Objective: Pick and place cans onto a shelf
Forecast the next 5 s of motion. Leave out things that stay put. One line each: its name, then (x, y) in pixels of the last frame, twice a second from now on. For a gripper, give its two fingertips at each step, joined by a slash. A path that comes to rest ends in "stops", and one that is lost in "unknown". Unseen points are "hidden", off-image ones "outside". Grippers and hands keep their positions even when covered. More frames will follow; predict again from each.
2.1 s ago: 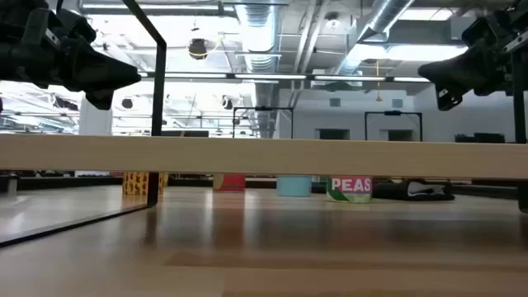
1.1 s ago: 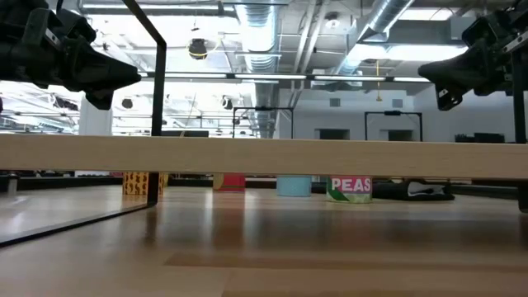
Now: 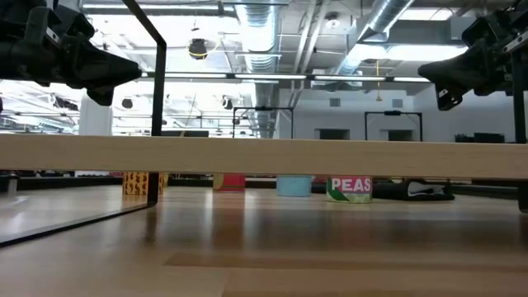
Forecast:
robot's left gripper: (145, 64)/(142, 60) (144, 70)/(141, 66) (147, 69)/(146, 65) (145, 35)/(145, 31) (132, 48)/(135, 43) (163, 33)/(168, 30) (230, 50)/(232, 52) (232, 100)/(233, 99) (235, 105)/(235, 104) (234, 125)/(235, 122) (230, 142)/(230, 143)
robot's right gripper: (423, 68)/(421, 71) (423, 68)/(421, 71) (419, 60)/(417, 62) (416, 35)/(415, 37) (418, 62)/(418, 64) (406, 63)/(407, 65) (400, 84)/(401, 86) (401, 85)/(402, 87) (401, 89)/(402, 91) stops

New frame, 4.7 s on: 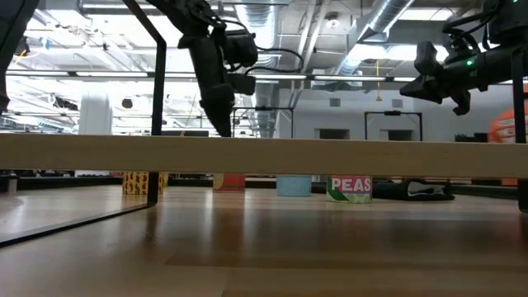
red pineapple can: (229, 167) (230, 167) (227, 166) (238, 124) (247, 89) (245, 80) (239, 67) (234, 62) (232, 81) (213, 82) (203, 85)
robot's left gripper: (230, 137)/(231, 136) (229, 141)/(229, 143) (228, 137)/(228, 137) (239, 74)/(239, 74) (243, 44)/(243, 44) (241, 36)/(241, 36) (231, 16)/(231, 16) outside (233, 19)/(233, 19) (215, 14)/(215, 14) (209, 13)/(209, 13)
robot's right gripper: (400, 91)/(401, 92) (400, 91)/(402, 93) (401, 99)/(402, 100) (402, 109)/(404, 111) (403, 111)/(404, 112) (404, 120)/(405, 122) (402, 129)/(404, 131) (405, 138)/(406, 140) stops

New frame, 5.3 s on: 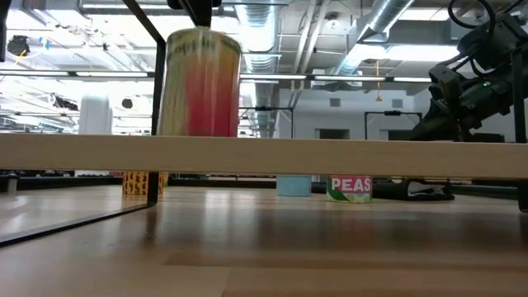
teal and yellow carrots can: hidden hidden hidden hidden hidden hidden hidden hidden (7, 91) (107, 38) (229, 0)
robot's left gripper: (210, 16)/(210, 11) (217, 7)/outside outside outside outside outside outside outside outside outside outside
robot's right gripper: (405, 136)/(406, 139) (405, 136)/(406, 139) (410, 143)/(411, 146) (411, 144)/(412, 146) (411, 144)/(412, 147) (411, 144)/(412, 147) (411, 145)/(412, 147) (422, 157)/(423, 159) stops

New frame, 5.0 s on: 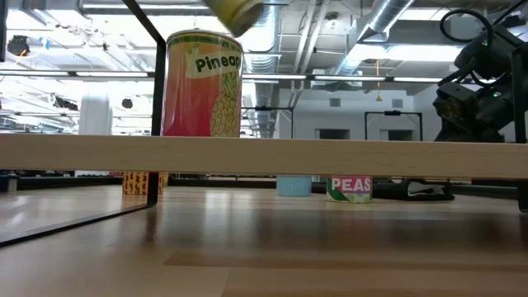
teal and yellow carrots can: (229, 0) (304, 24) (322, 59) (322, 83) (315, 86) (313, 84) (312, 89) stops
robot's left gripper: outside outside outside (328, 19)/(328, 19) (331, 15)/(331, 15) (330, 13)/(332, 11) outside outside outside outside outside
robot's right gripper: (421, 157)/(423, 159) (421, 157)/(422, 159) (421, 156)/(422, 158) (421, 156)/(421, 158) (420, 156)/(421, 158) (420, 156)/(421, 158) (421, 156)/(421, 158) (391, 102)/(391, 104) (395, 115)/(395, 117) stops

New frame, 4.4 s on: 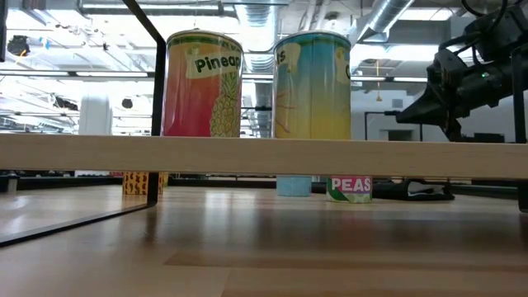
blue can with pea pod picture: hidden hidden hidden hidden hidden hidden hidden hidden hidden (261, 7) (219, 10)
robot's right gripper: (395, 116)/(396, 118) (395, 116)/(396, 119) (395, 116)/(396, 119) (395, 116)/(396, 118) (395, 116)/(396, 118) (395, 116)/(396, 119) (395, 116)/(396, 118) (396, 119)/(397, 121) (400, 126)/(400, 128) stops

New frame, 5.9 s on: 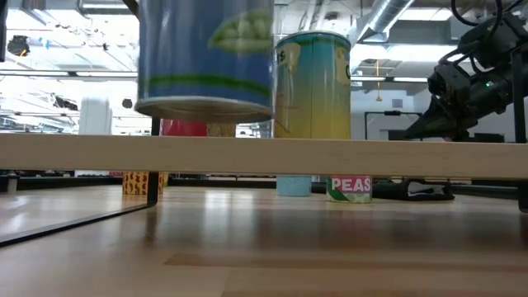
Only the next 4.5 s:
blue can with pea pod picture: (206, 37) (194, 51) (199, 51) stops
robot's right gripper: (403, 133)/(404, 135) (403, 133)/(404, 135) (404, 134)/(404, 136) (409, 142)/(410, 144) (410, 141)/(410, 143) (412, 144)/(412, 146) (412, 144)/(412, 146) (412, 144)/(412, 146) (412, 144)/(412, 146) (419, 153)/(419, 155)

